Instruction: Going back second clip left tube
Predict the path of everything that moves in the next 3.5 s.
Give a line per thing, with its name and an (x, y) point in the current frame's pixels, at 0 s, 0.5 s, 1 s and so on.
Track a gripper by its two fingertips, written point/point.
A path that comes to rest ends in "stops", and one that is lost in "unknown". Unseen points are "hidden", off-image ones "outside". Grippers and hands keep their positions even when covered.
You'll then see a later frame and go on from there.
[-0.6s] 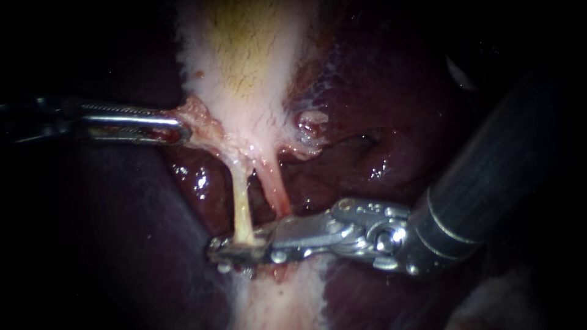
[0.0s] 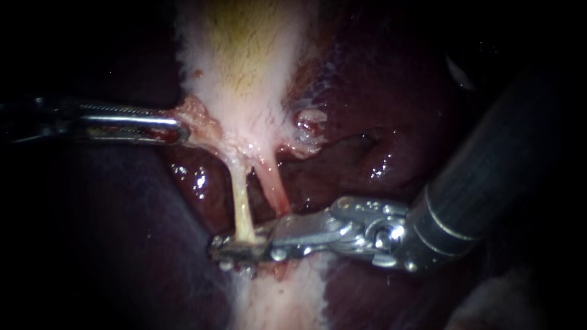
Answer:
white surgical clip: (240, 245) (244, 231) (249, 218) (249, 215) (249, 215) (253, 215) (258, 214) (260, 214)
gallbladder with two tubes: (249, 90) (248, 88) (247, 86) (247, 86) (247, 86) (252, 86) (258, 85) (261, 84)
left gripper: (185, 126)/(185, 138) (185, 126)/(185, 137) (185, 125)/(185, 136) (183, 125)/(183, 136) (183, 124)/(183, 136) (197, 124)/(197, 136) (215, 124)/(214, 136) (226, 125)/(225, 137)
right gripper: (213, 241)/(211, 254) (229, 217)/(219, 244) (244, 192)/(228, 235) (276, 185)/(273, 237) (333, 168)/(334, 224) (348, 162)/(350, 220) (352, 160)/(354, 218) (354, 159)/(357, 217)

